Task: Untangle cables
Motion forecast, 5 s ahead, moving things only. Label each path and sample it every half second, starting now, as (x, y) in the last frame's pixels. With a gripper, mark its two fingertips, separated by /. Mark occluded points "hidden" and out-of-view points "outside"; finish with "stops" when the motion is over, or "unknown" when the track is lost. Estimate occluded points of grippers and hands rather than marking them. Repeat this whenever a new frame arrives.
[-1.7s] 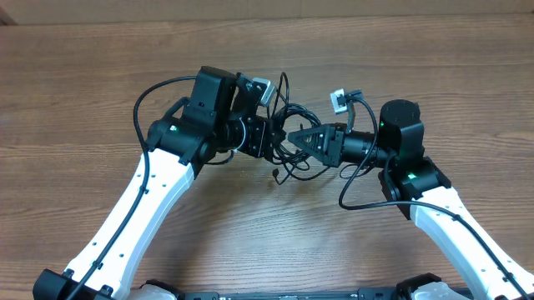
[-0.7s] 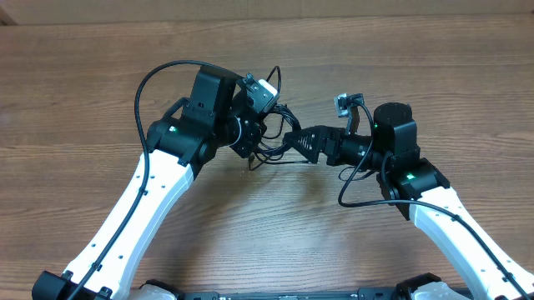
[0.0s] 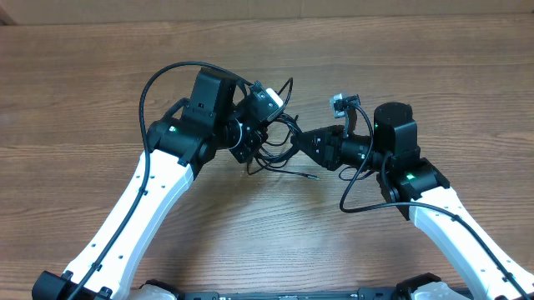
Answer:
tangled black cable bundle: (274, 138) (273, 141) (270, 143) (263, 146) (268, 144) (273, 143) (267, 126) (265, 128) (271, 134) (276, 136) (281, 138)
robot's left gripper: (264, 129)/(264, 129) (257, 130)/(258, 131) (261, 132)/(261, 132) (239, 133)/(239, 134) (255, 131)/(255, 131) (262, 132)/(262, 132) (251, 119)/(251, 120) (248, 121)/(248, 121) (257, 125)/(257, 125) (261, 123)/(262, 123) (274, 127)/(274, 128)
robot's right gripper: (294, 139)/(297, 137) (292, 139)/(297, 137) (294, 138)/(294, 138) (304, 136)/(304, 136) (295, 139)/(306, 137) (294, 141)/(305, 138) (290, 141)/(302, 136) (299, 125)/(314, 124) (293, 134)/(297, 128) (291, 138)/(292, 138) (287, 147)/(295, 134)

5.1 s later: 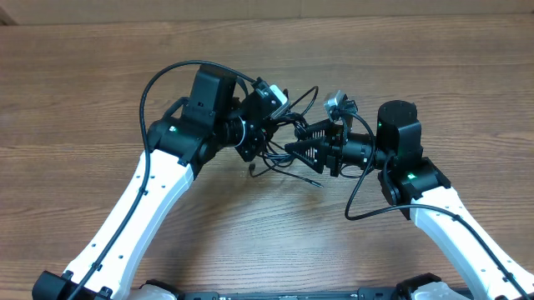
tangled black cable bundle: (282, 138) (278, 141) (278, 140) (275, 139) (293, 130) (297, 125) (296, 120) (294, 121) (288, 125) (284, 129) (282, 130)
robot's left gripper: (276, 128)/(276, 128) (267, 130)/(267, 130) (263, 130)/(263, 131) (259, 130)/(259, 130) (278, 120)/(278, 121) (265, 111)/(296, 135) (234, 113)/(266, 124) (238, 118)/(269, 128) (237, 119)/(269, 125) (248, 125)/(272, 131) (215, 151)/(240, 145)
robot's right gripper: (287, 146)/(294, 134) (296, 138)/(296, 138) (310, 133)/(310, 133) (305, 130)/(326, 129) (302, 133)/(317, 129) (306, 133)/(306, 133) (308, 119)/(308, 119) (305, 123)/(305, 123) (293, 130)/(293, 130) (291, 133)/(291, 132) (289, 133)/(289, 133)

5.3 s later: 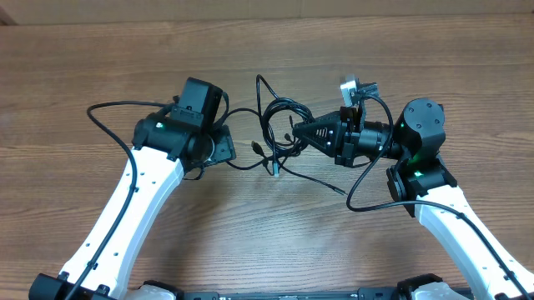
tangled black cable bundle: (282, 131) (284, 131) (284, 136) (286, 140) (285, 144) (283, 148) (279, 147) (275, 146) stops
robot's left gripper: (199, 155)/(226, 147) (168, 168)/(200, 146) (225, 135)/(256, 136) (251, 130)/(267, 143) (261, 142)/(267, 157) (264, 130)/(272, 153) (273, 141)/(273, 141) (263, 133)/(263, 134) (265, 133)/(265, 133) stops
robot's right gripper: (295, 129)/(295, 128) (295, 128)/(295, 128) (296, 132)/(296, 132) (296, 132)/(296, 132) (301, 128)/(301, 128) (296, 139)/(296, 139) (290, 144)/(290, 144) (299, 145)/(305, 131) (299, 136)/(309, 124) (301, 129)/(313, 121) (302, 126)/(315, 119)

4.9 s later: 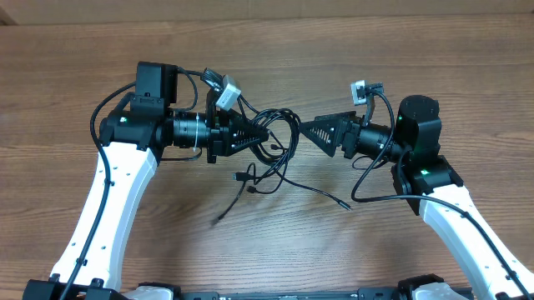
tangled black cable bundle: (273, 146) (270, 140) (266, 135) (271, 135) (274, 136) (275, 137) (277, 137) (279, 137) (289, 141) (308, 156) (312, 163)
robot's left gripper: (268, 134)/(268, 135) (277, 132)/(277, 133) (257, 115)/(257, 115) (266, 121)/(266, 121) (267, 122)/(267, 122) (267, 122)/(267, 122) (268, 122)/(268, 122) (268, 120)/(268, 120) (286, 128)/(286, 128) (295, 134)/(295, 135) (313, 151)/(313, 151)
robot's right gripper: (302, 126)/(315, 120) (302, 126)/(315, 119) (301, 130)/(314, 122) (301, 130)/(313, 121) (301, 130)/(314, 122) (302, 123)/(317, 115) (303, 121)/(317, 110) (301, 130)/(310, 115) (301, 133)/(309, 116) (303, 124)/(315, 115) (308, 123)/(327, 122)

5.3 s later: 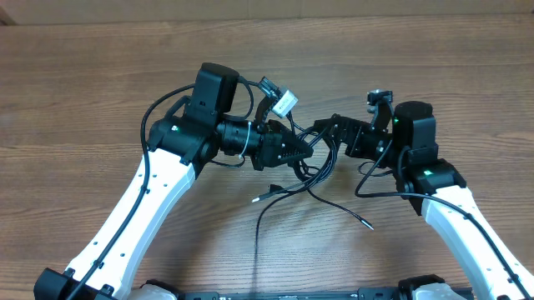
tangled black cable bundle: (312, 165) (304, 152) (299, 143) (305, 141) (338, 161) (345, 159) (350, 161) (357, 170) (336, 153) (322, 138) (314, 134)
robot's left gripper: (312, 152)/(312, 152) (299, 150)/(299, 150) (286, 137)/(286, 137) (291, 131)/(291, 131) (332, 164)/(332, 164) (337, 156)/(337, 156) (347, 154)/(347, 154) (351, 169)/(351, 169) (323, 149)/(323, 149) (308, 125)/(308, 125) (302, 119)/(302, 119)
robot's right gripper: (320, 124)/(344, 129) (374, 126)/(399, 146) (359, 126)/(382, 139) (346, 135)/(351, 132) (349, 120)/(362, 125) (349, 121)/(361, 128) (352, 112)/(366, 116) (365, 104)/(387, 117) (380, 122)/(407, 143) (351, 134)/(372, 141) (346, 133)/(352, 130)

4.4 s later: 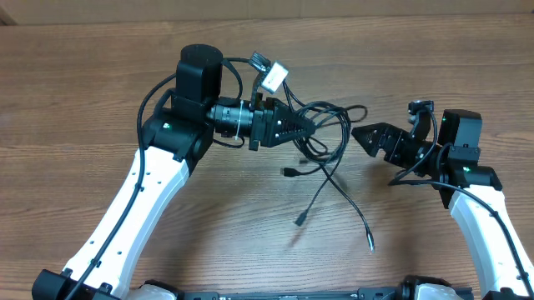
tangled black cable bundle: (324, 139) (316, 135) (322, 136) (336, 138) (328, 141) (322, 144) (328, 148) (330, 151) (334, 155) stops
robot's left gripper: (314, 128)/(314, 128) (301, 118)/(301, 118) (327, 129)/(327, 129) (331, 127)/(331, 128) (325, 131)/(325, 131) (315, 134)/(315, 134) (327, 140)/(327, 141) (331, 145)/(331, 145) (340, 149)/(340, 149) (349, 154)/(349, 154) (347, 144)/(347, 145)
robot's right gripper: (354, 133)/(378, 141) (346, 131)/(357, 131) (348, 139)/(348, 133) (348, 140)/(348, 139) (352, 137)/(351, 132) (358, 134)/(359, 130) (354, 136)/(355, 130) stops

